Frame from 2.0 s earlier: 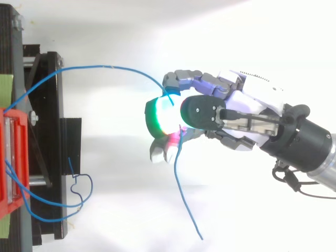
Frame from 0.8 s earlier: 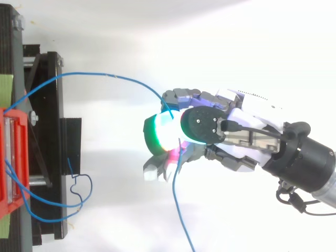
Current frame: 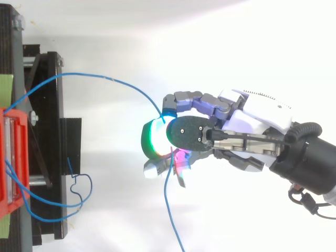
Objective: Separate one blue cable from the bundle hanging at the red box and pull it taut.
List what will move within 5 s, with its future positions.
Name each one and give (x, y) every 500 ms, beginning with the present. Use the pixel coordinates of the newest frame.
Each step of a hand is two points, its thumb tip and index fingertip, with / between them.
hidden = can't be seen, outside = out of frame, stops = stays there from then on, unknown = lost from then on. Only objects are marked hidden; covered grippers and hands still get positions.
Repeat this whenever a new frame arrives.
blue cable: (149, 100) (149, 101) (147, 104) (142, 111) (140, 125) (138, 117) (136, 106) (135, 101) (137, 95) (140, 90) (141, 86)
five-fingered robot hand: (167, 132)/(160, 155) (166, 135)/(158, 160) (163, 139)/(155, 164) (154, 148)/(150, 174) (153, 163)/(156, 178) (151, 159)/(155, 163) (147, 152)/(152, 150) (148, 145)/(151, 147) (153, 134)/(150, 146) (158, 122)/(150, 145) (162, 112)/(148, 143)

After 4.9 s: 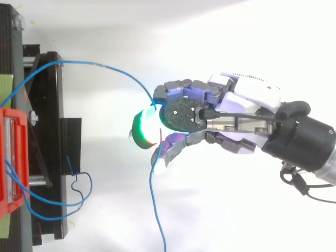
blue cable: (141, 85) (139, 92) (137, 99) (136, 107) (136, 114) (135, 118) (134, 121) (135, 121) (134, 124) (134, 125) (134, 127)
five-fingered robot hand: (162, 113)/(149, 144) (163, 107)/(144, 140) (165, 102)/(139, 135) (163, 106)/(138, 138) (161, 112)/(139, 141) (161, 113)/(139, 144) (155, 130)/(143, 149) (160, 116)/(145, 150) (157, 121)/(146, 151) (158, 127)/(147, 152) (155, 133)/(149, 152)

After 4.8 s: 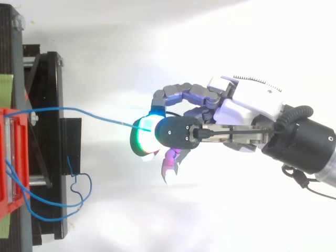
blue cable: (134, 127) (134, 127) (135, 120) (136, 108) (136, 106) (135, 109) stops
five-fingered robot hand: (156, 132)/(148, 153) (155, 135)/(151, 151) (158, 131)/(156, 141) (163, 121)/(163, 126) (165, 118)/(165, 121) stops

